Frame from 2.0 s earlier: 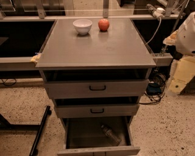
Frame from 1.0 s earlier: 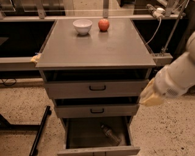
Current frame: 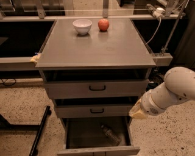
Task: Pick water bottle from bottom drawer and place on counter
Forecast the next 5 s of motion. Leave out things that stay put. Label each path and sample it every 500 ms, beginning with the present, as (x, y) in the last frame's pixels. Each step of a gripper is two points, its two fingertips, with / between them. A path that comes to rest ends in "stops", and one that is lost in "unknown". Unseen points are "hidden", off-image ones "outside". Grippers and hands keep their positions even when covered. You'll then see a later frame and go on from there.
robot gripper with yellow fingers: (131, 116)/(129, 113) (127, 121)/(126, 118) (120, 122)/(119, 119) (119, 124)/(118, 121) (118, 126)/(117, 124) (114, 130)/(113, 128) (113, 132)/(112, 129) (110, 134)/(110, 132) (108, 137)/(108, 131) (107, 139)/(108, 129) (106, 142)/(109, 125)

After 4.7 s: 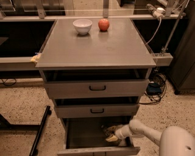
clear plastic water bottle: (111, 135) (111, 135) (111, 135) (111, 135) (111, 135) (112, 135) (112, 135) (114, 135) (117, 132) (119, 127) (122, 123)
robot gripper with yellow fingers: (106, 140)/(108, 129) (107, 142)/(109, 125) (107, 142)/(109, 125) (109, 142)/(111, 126) (110, 141)/(112, 128) (111, 140)/(113, 129) (111, 140)/(112, 130) (114, 139)/(115, 130) (118, 136)/(118, 127) (121, 132)/(120, 123) (124, 128)/(123, 119)

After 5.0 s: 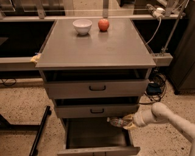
clear plastic water bottle: (122, 123) (121, 105) (121, 99) (121, 100) (124, 97) (126, 86) (126, 58) (121, 52) (116, 54) (110, 55) (109, 54)
robot gripper with yellow fingers: (124, 128)/(123, 119) (123, 110)/(122, 100) (123, 104)/(121, 94) (124, 104)/(122, 94) (127, 102)/(125, 91) (129, 90)/(127, 79) (132, 62)/(128, 50) (127, 57)/(123, 44) (121, 59)/(118, 46) (113, 59)/(111, 47) (113, 58)/(111, 46)

